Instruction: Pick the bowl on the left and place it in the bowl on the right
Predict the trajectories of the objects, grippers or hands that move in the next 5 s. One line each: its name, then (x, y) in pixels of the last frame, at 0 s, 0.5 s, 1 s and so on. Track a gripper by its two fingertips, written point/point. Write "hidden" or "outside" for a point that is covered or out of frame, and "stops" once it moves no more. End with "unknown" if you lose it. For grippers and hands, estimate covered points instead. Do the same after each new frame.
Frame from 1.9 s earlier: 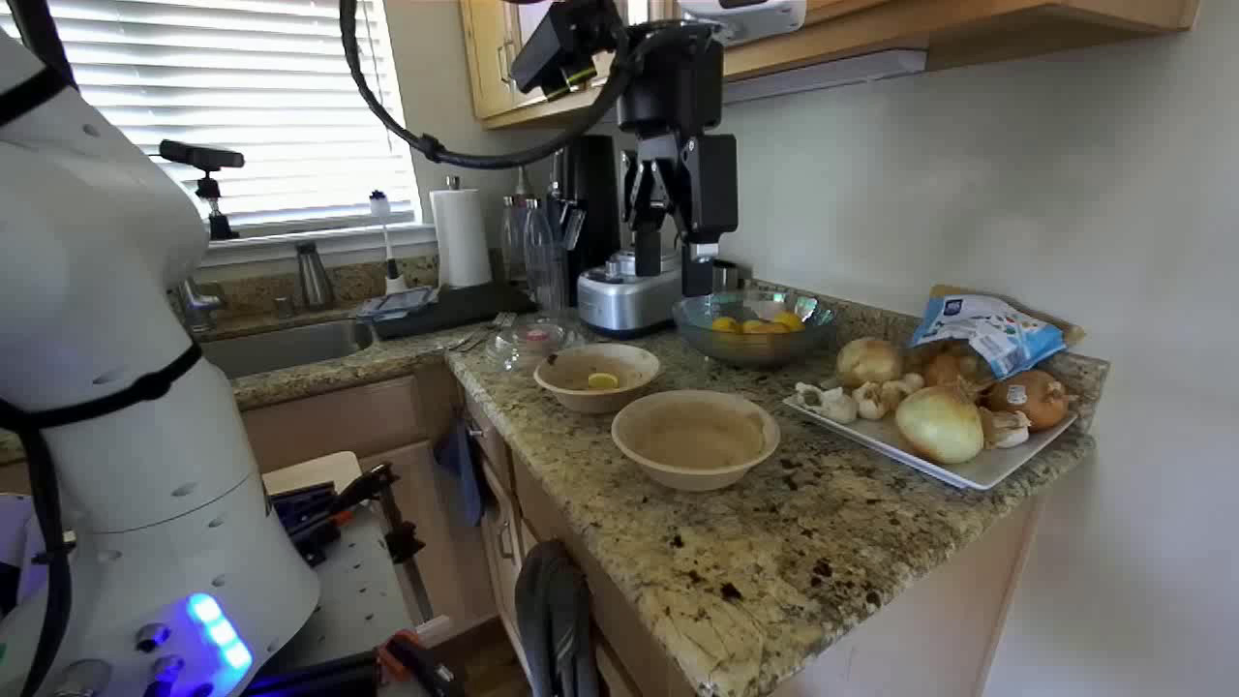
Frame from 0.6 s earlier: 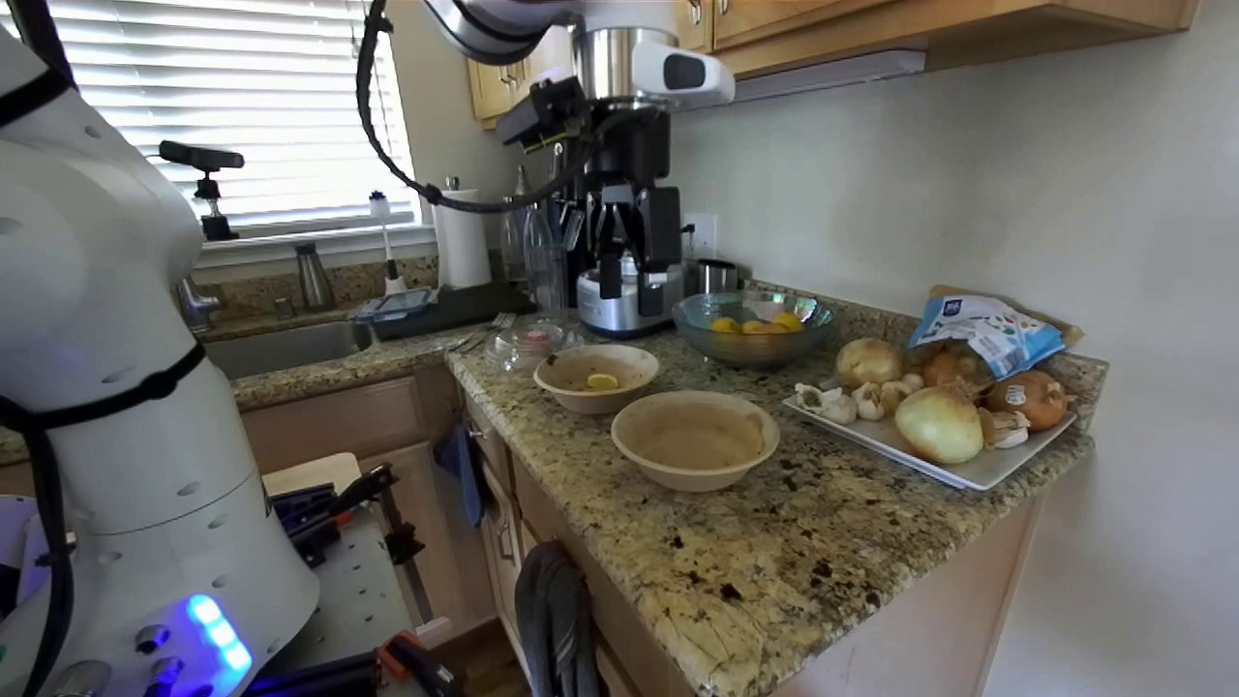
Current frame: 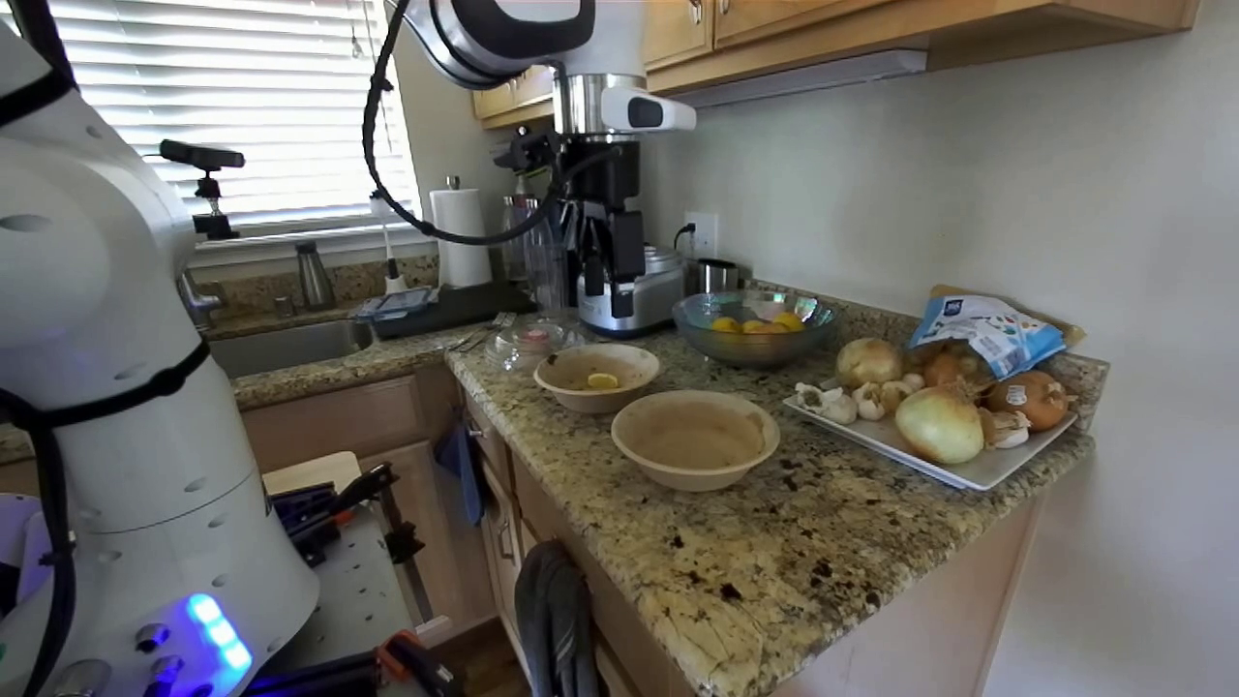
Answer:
beige bowl with lemon slice: (596, 378) (596, 378) (596, 378) (596, 378) (596, 378) (596, 378) (596, 378) (596, 378) (600, 374) (602, 368) (608, 345)
gripper: (624, 314)/(598, 295) (613, 321)/(591, 298) (585, 353)/(581, 323) (574, 365)/(574, 334) (572, 379)/(573, 347) (573, 398)/(580, 364) (583, 409)/(593, 375) (592, 409)/(597, 391) (599, 398)/(600, 394) (601, 389)/(601, 386) (604, 362)/(604, 360)

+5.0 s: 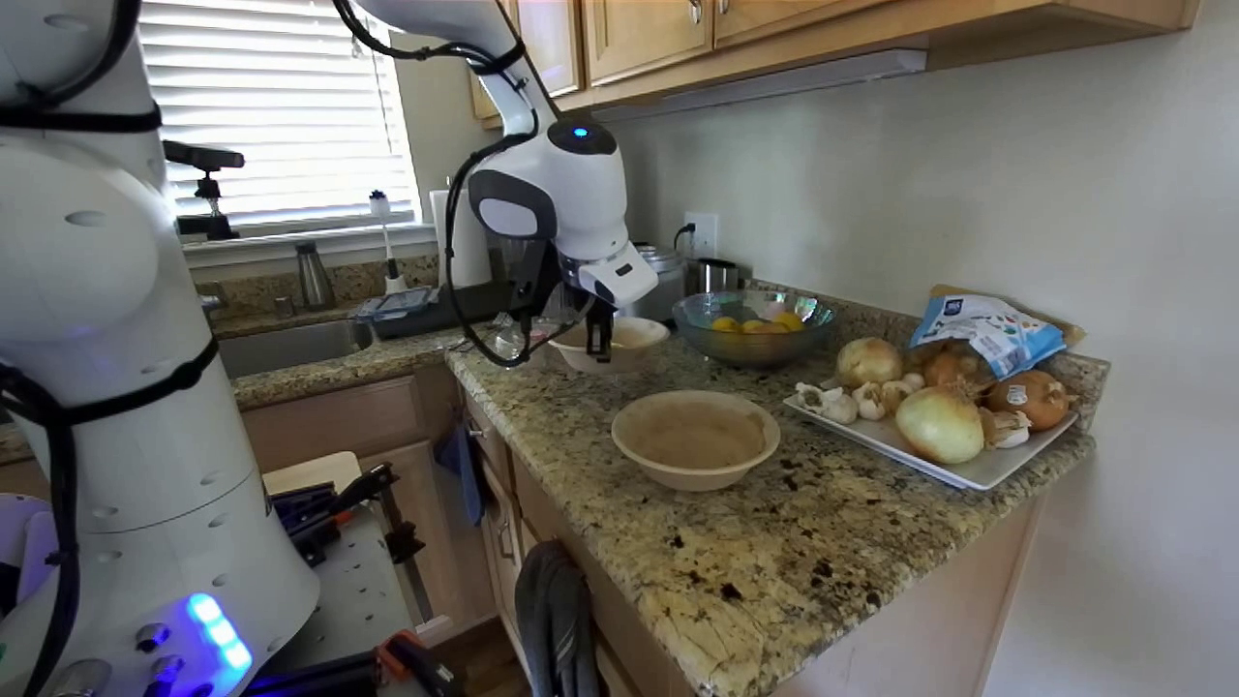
beige bowl with lemon slice: (608, 345) (611, 314) (617, 308) (624, 313) (637, 320) (666, 328) (691, 346) (709, 379) (705, 409) (685, 424) (684, 422)
gripper: (604, 362)/(604, 360) (606, 326)/(606, 324) (625, 327)/(624, 326) (630, 334)/(630, 332) (631, 334)/(631, 332) (661, 344)/(661, 342) (701, 368)/(702, 366) (716, 410)/(716, 408) (687, 442)/(688, 439) (666, 457)/(666, 454) (672, 454)/(673, 451)

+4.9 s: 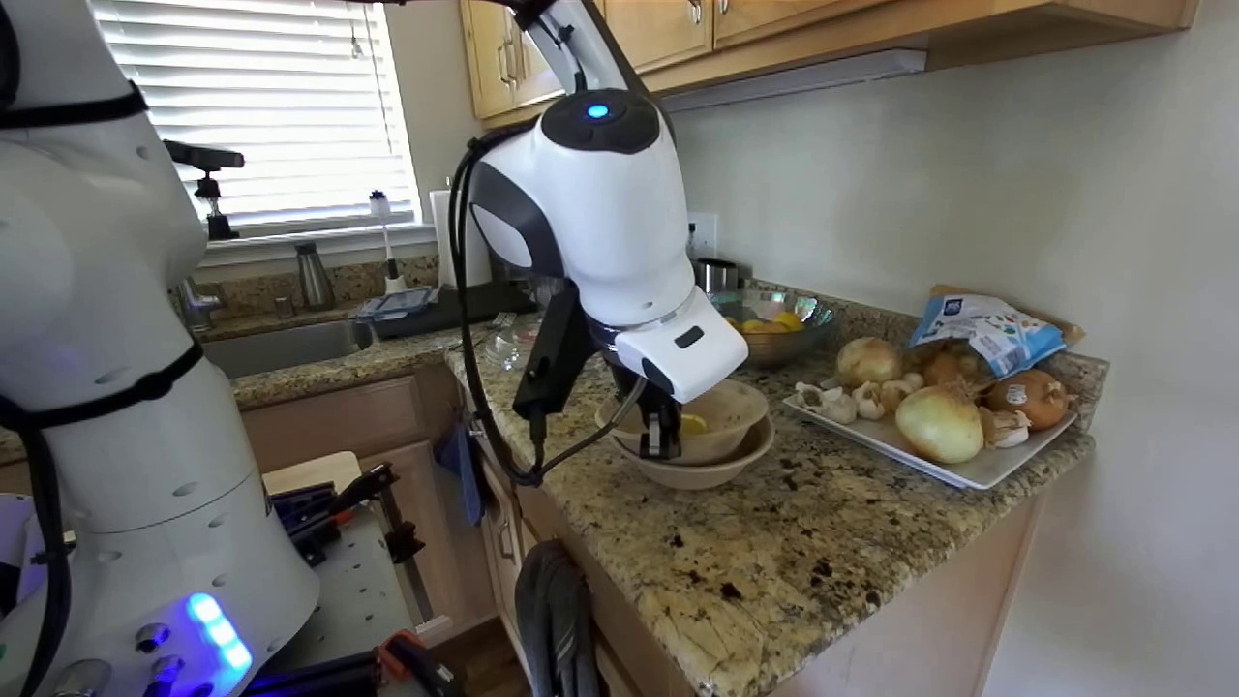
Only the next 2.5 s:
gripper: (671, 455)/(671, 452) (678, 452)/(678, 450) (680, 467)/(680, 458) (692, 458)/(690, 417) (701, 439)/(693, 378) (668, 441)/(658, 387)

